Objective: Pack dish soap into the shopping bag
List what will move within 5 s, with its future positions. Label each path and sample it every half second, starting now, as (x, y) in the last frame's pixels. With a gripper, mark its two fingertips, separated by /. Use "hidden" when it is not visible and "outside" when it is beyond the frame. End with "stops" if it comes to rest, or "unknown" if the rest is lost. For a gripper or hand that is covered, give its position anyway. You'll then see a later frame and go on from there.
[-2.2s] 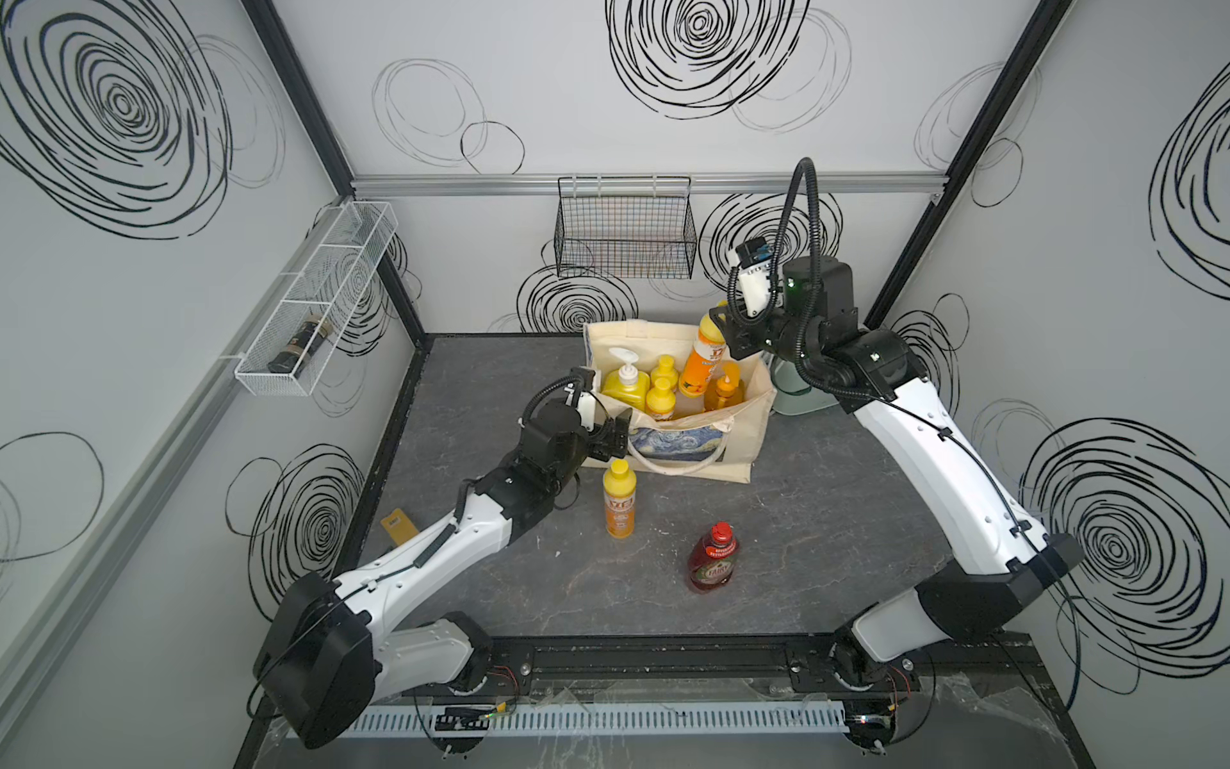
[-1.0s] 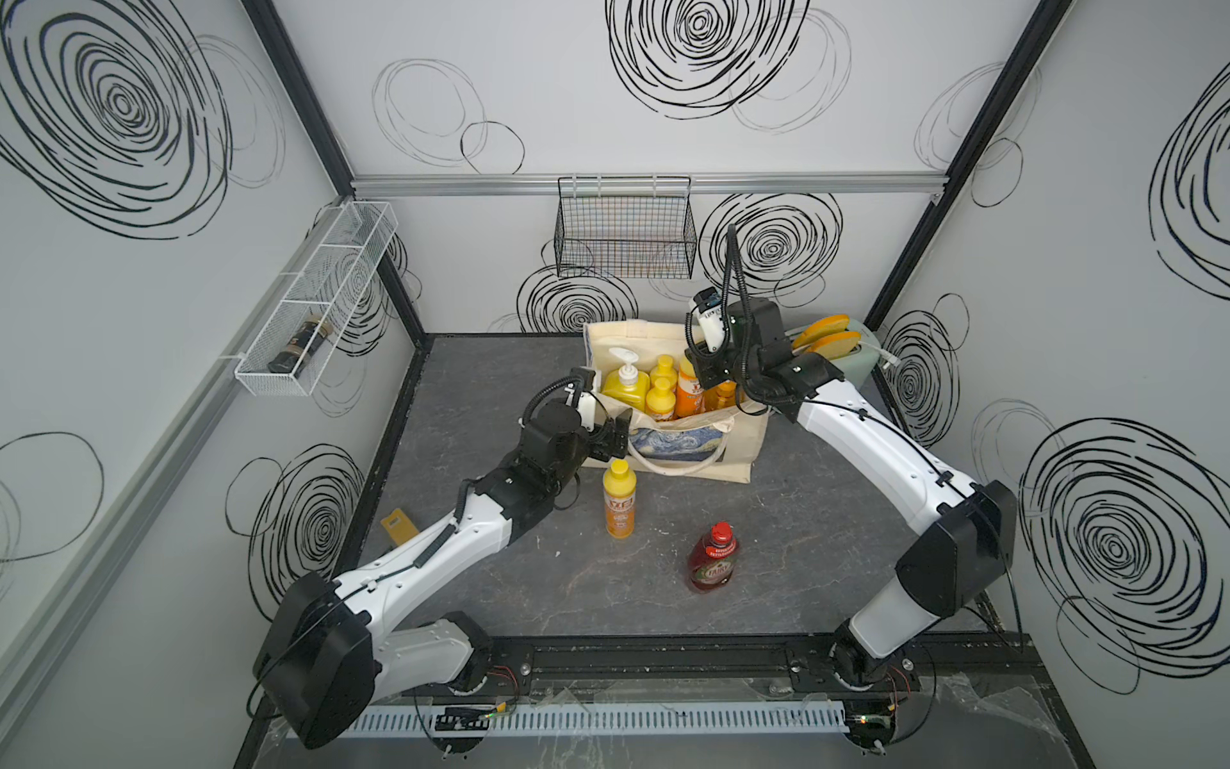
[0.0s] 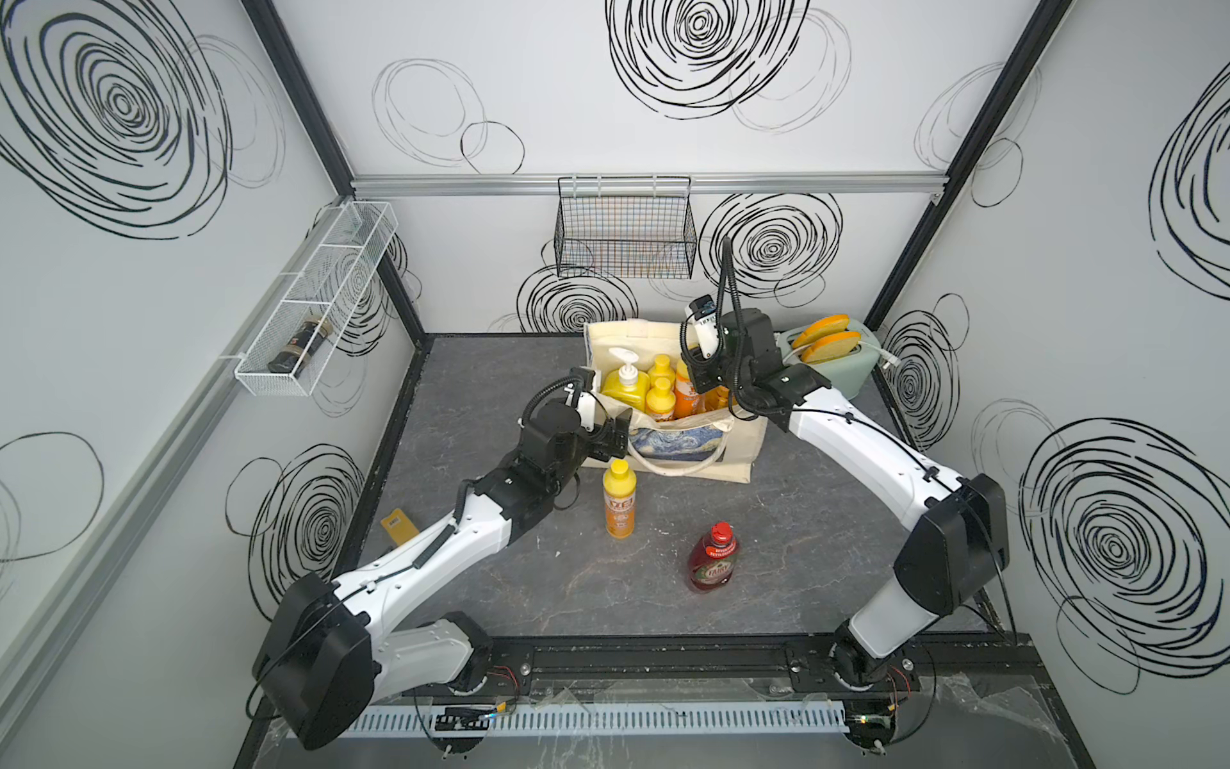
robot's right gripper: (685, 354)/(698, 349) (681, 360)/(694, 354) (687, 370)/(701, 366) (687, 370)/(700, 367) (682, 369)/(702, 363) (679, 343)/(712, 333) (701, 408)/(731, 391) (706, 442)/(728, 427) (713, 362)/(714, 361) (693, 348)/(694, 348) (693, 356)/(694, 356)

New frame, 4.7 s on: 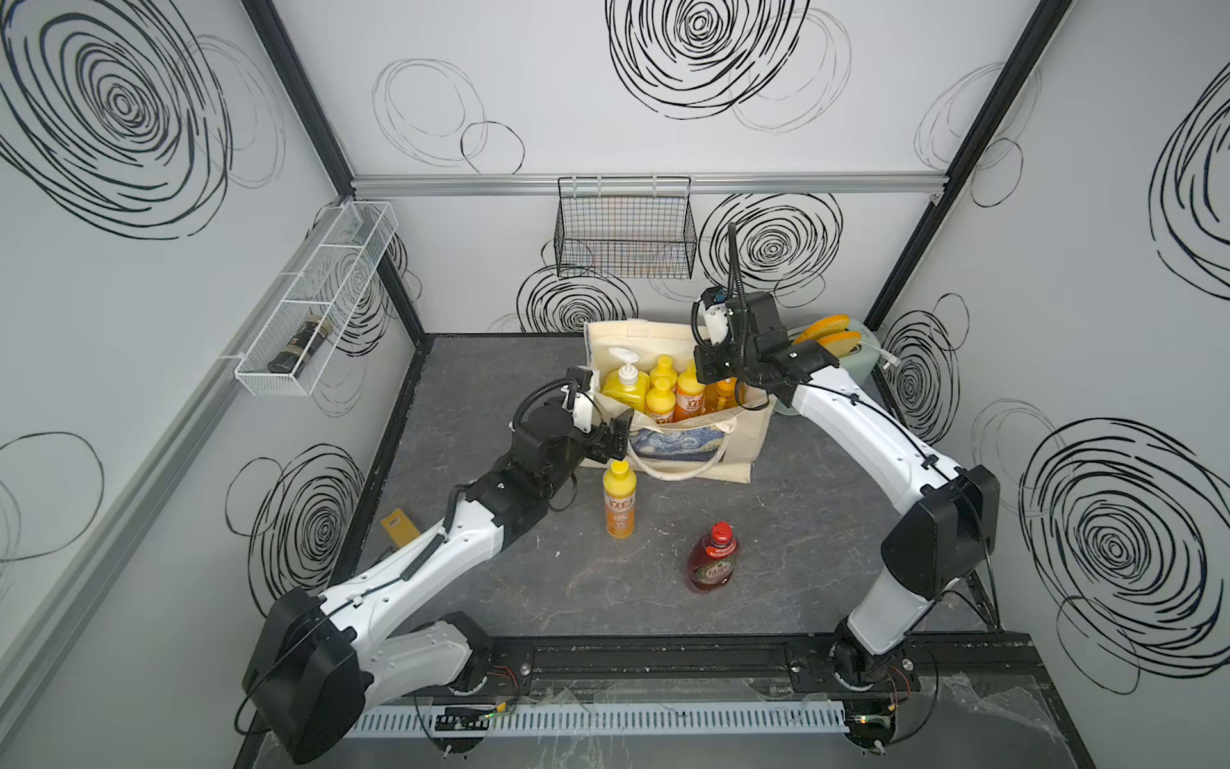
robot's left gripper: (586, 397)/(633, 412) (586, 397)/(633, 412) (586, 397)/(633, 412) (586, 397)/(633, 412) (586, 397)/(633, 412) (579, 399)/(627, 414) (545, 384)/(591, 386) (559, 379)/(603, 381) (570, 376)/(616, 380) (579, 377)/(625, 382) (582, 387)/(629, 393)
robot's right gripper: (694, 355)/(696, 354) (694, 357)/(695, 356) (691, 356)/(692, 356) (691, 354)/(692, 354) (677, 334)/(679, 334) (664, 427)/(676, 416) (624, 485)/(641, 460) (609, 483)/(632, 456) (608, 480)/(627, 459) (611, 472)/(622, 460) (635, 475)/(646, 463)

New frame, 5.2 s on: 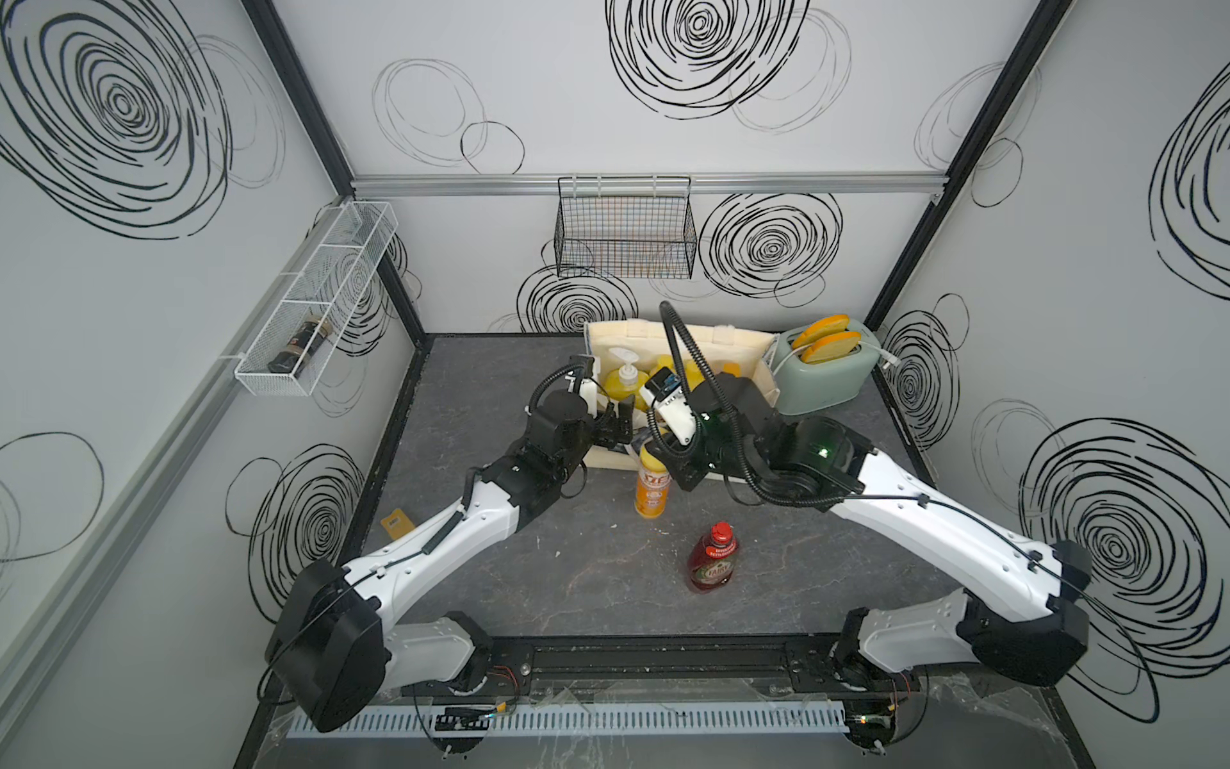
orange dish soap bottle with yellow cap: (653, 479) (678, 400) (701, 363) (703, 373) (704, 383) (710, 379) (703, 383) (692, 393) (690, 403) stops
robot's left gripper: (585, 389)/(633, 398) (592, 393)/(640, 409) (597, 397)/(644, 416) (587, 395)/(637, 412) (611, 364)/(663, 373) (611, 394)/(660, 411) (613, 397)/(661, 418) (603, 396)/(653, 416) stops
robot's right gripper: (649, 446)/(661, 434) (685, 364)/(701, 353) (707, 327)/(724, 318) (723, 316)/(741, 307) (704, 350)/(720, 341) (717, 340)/(733, 332) (695, 348)/(710, 340) (688, 373)/(702, 365) (686, 384)/(699, 378) (686, 388)/(700, 382) (690, 371)/(716, 361)

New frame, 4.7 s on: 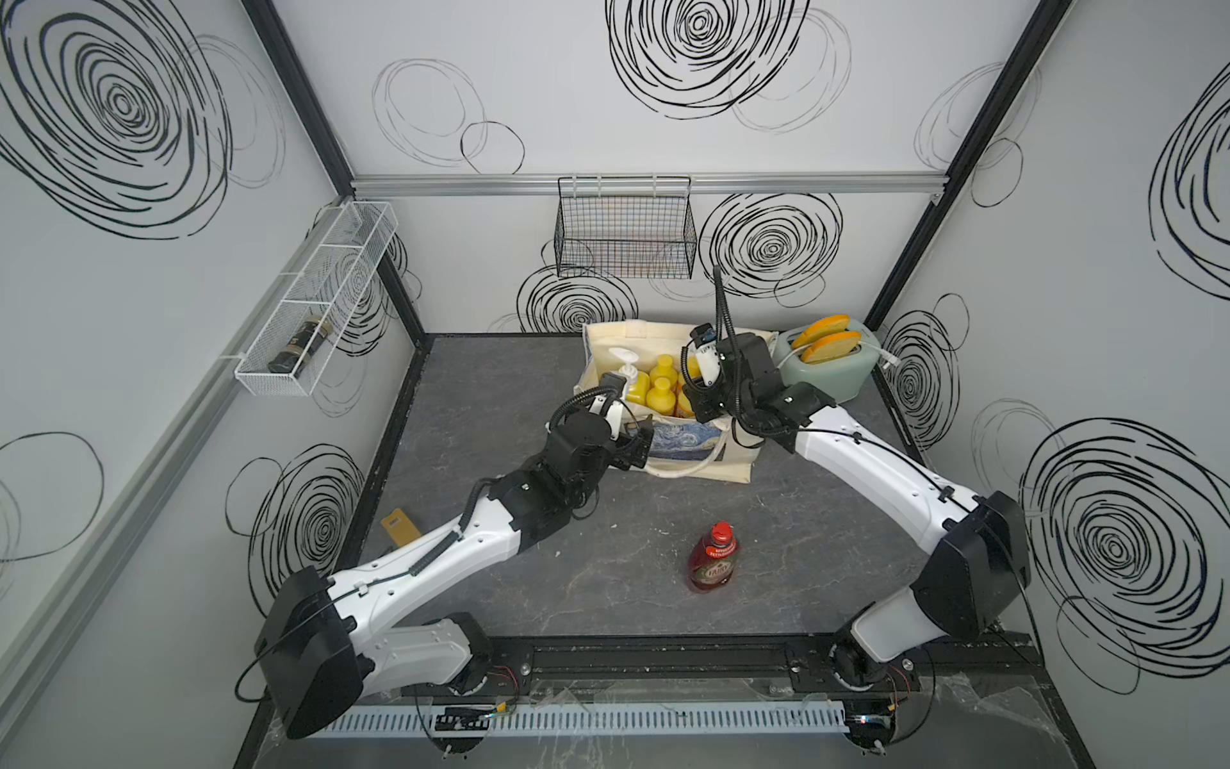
robot's left gripper: (599, 398)/(649, 416) (593, 396)/(645, 413) (537, 323)/(591, 323) (567, 352)/(606, 355) (580, 357)/(582, 357) (586, 359)/(588, 359) (580, 374)/(581, 374) (563, 389)/(592, 388) (555, 389)/(602, 394) (589, 469)/(635, 495) (646, 550)/(687, 593)
robot's right gripper: (685, 388)/(701, 381) (705, 359)/(734, 348) (781, 340)/(818, 340) (757, 360)/(781, 359) (765, 365)/(767, 365) (775, 360)/(776, 360) (769, 348)/(771, 348) (772, 355)/(784, 353) (722, 413)/(747, 399) (735, 471)/(760, 456) (747, 495)/(766, 489)

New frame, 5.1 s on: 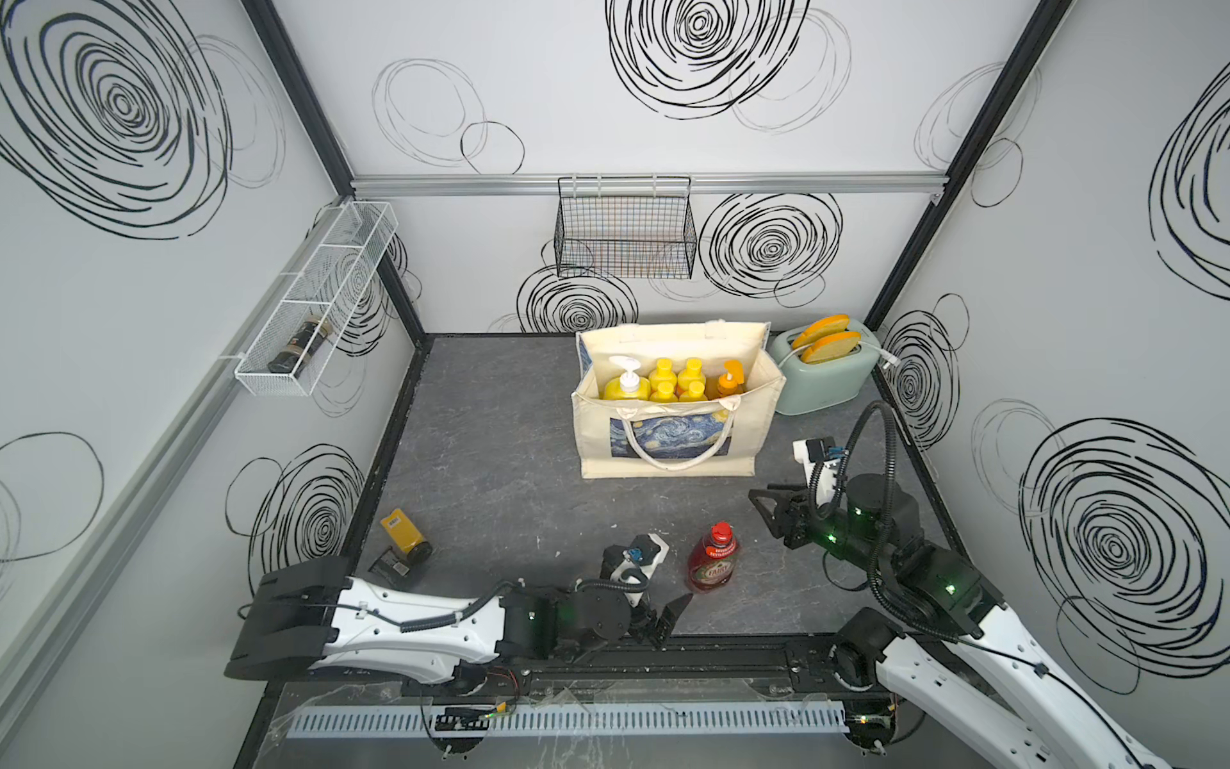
robot's left gripper: (648, 552)/(690, 594) (661, 555)/(705, 590) (655, 542)/(700, 567) (655, 535)/(701, 557) (640, 534)/(688, 551) (628, 530)/(675, 542) (631, 524)/(678, 535) (633, 524)/(681, 544) (607, 510)/(653, 531) (545, 498)/(587, 505) (517, 392)/(565, 383)
robot's right gripper: (747, 495)/(765, 490) (730, 510)/(748, 509) (721, 519)/(737, 517) (721, 521)/(737, 518) (720, 527)/(736, 523) (717, 542)/(734, 538) (713, 550)/(731, 546) (742, 508)/(764, 509) (743, 495)/(769, 495) (724, 489)/(749, 480) (716, 494)/(747, 480)

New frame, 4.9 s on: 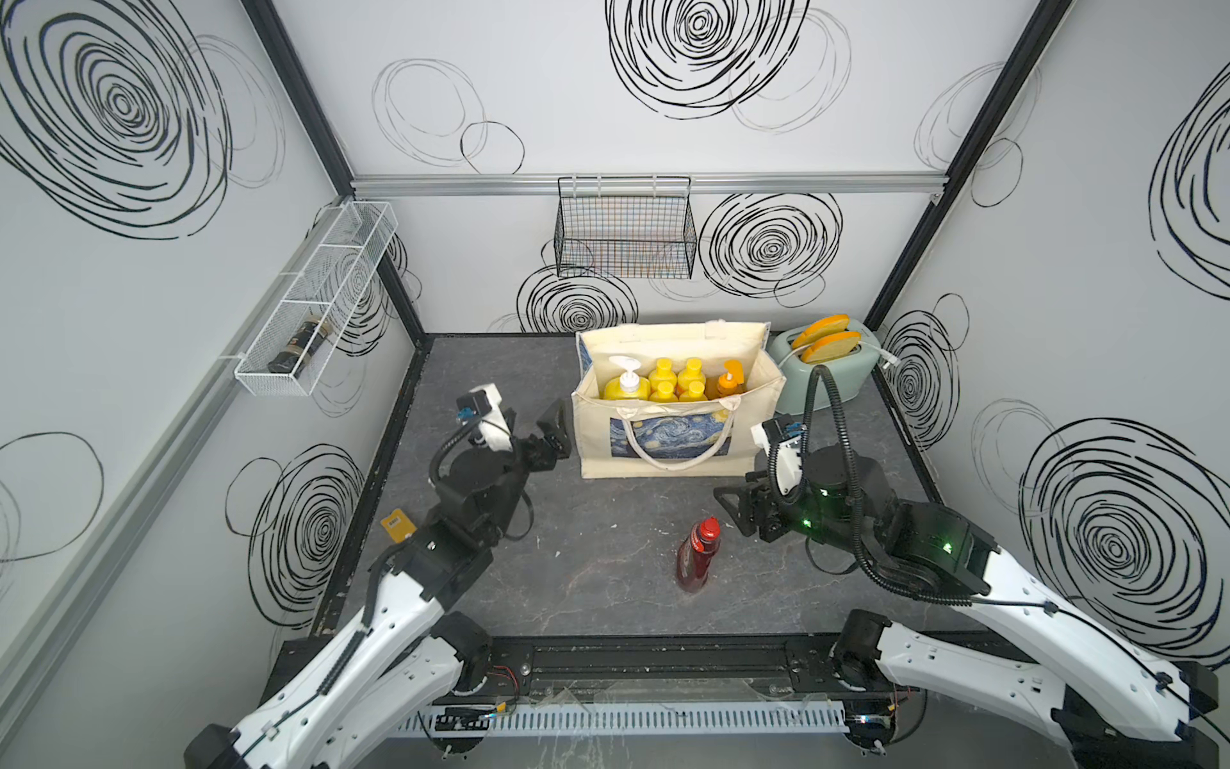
robot's left gripper: (515, 411)/(562, 403) (545, 338)/(592, 334) (565, 354)/(601, 353) (571, 359)/(591, 360) (555, 385)/(591, 387) (574, 402)/(609, 402) (558, 399)/(601, 398) (564, 393)/(606, 390) (575, 408)/(613, 410) (571, 429)/(609, 434) (556, 448)/(595, 454)
robot's right gripper: (714, 493)/(745, 478) (727, 482)/(762, 467) (691, 371)/(723, 362) (669, 399)/(688, 391) (663, 447)/(681, 437) (736, 359)/(763, 354) (743, 378)/(775, 374) (741, 418)/(772, 413) (744, 413)/(775, 408) (699, 443)/(725, 428) (693, 504)/(718, 480)

